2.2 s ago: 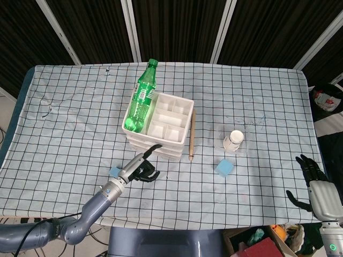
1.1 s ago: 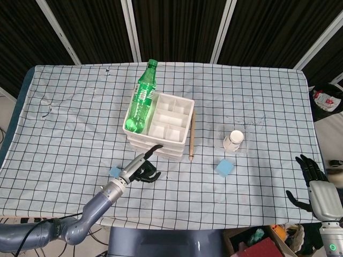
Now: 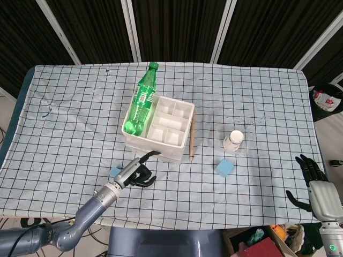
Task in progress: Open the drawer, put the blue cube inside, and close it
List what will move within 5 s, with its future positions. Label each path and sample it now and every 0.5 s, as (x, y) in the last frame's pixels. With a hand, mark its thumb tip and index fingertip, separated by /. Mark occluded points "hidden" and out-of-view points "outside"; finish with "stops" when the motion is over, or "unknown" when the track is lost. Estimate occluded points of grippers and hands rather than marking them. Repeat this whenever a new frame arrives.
clear plastic drawer: (156, 133) (155, 137) (155, 137) (155, 137) (155, 137) (154, 140) (152, 146) (151, 152) stops
left robot hand: (155, 177)/(160, 153) (150, 182)/(157, 159) (143, 186)/(152, 160) (140, 180)/(152, 155) (134, 169)/(145, 146) (132, 165)/(141, 148) (130, 168)/(138, 155) (126, 174)/(135, 158) (120, 179)/(128, 149) (86, 180)/(90, 153) (82, 180)/(87, 156)

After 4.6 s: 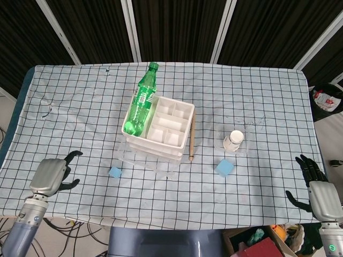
small blue cube: (115, 172) (115, 172) (115, 172) (115, 173) (116, 173) (126, 169) (138, 161) (142, 154) stops
left robot hand: (79, 180)/(82, 154) (83, 180)/(88, 157) (102, 178)/(108, 160) (110, 178)/(115, 166) (112, 178)/(117, 168) (121, 174)/(128, 162) (133, 166)/(140, 154) (140, 159)/(145, 145) (136, 164)/(139, 155) (123, 178)/(122, 176) (130, 187)/(130, 185)

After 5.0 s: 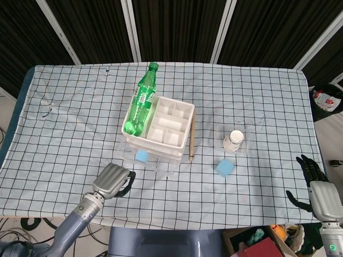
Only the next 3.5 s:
small blue cube: (141, 156) (141, 156) (143, 153) (145, 147) (147, 143) hidden hidden hidden
clear plastic drawer: (151, 152) (151, 152) (152, 148) (155, 139) (157, 133) (158, 130) stops
left robot hand: (130, 187)/(130, 185) (139, 187)/(140, 185) (147, 181)/(147, 179) (151, 173)/(152, 170) (154, 166)/(155, 163) (154, 164)/(155, 161) (134, 165)/(134, 162) (84, 176)/(85, 144)

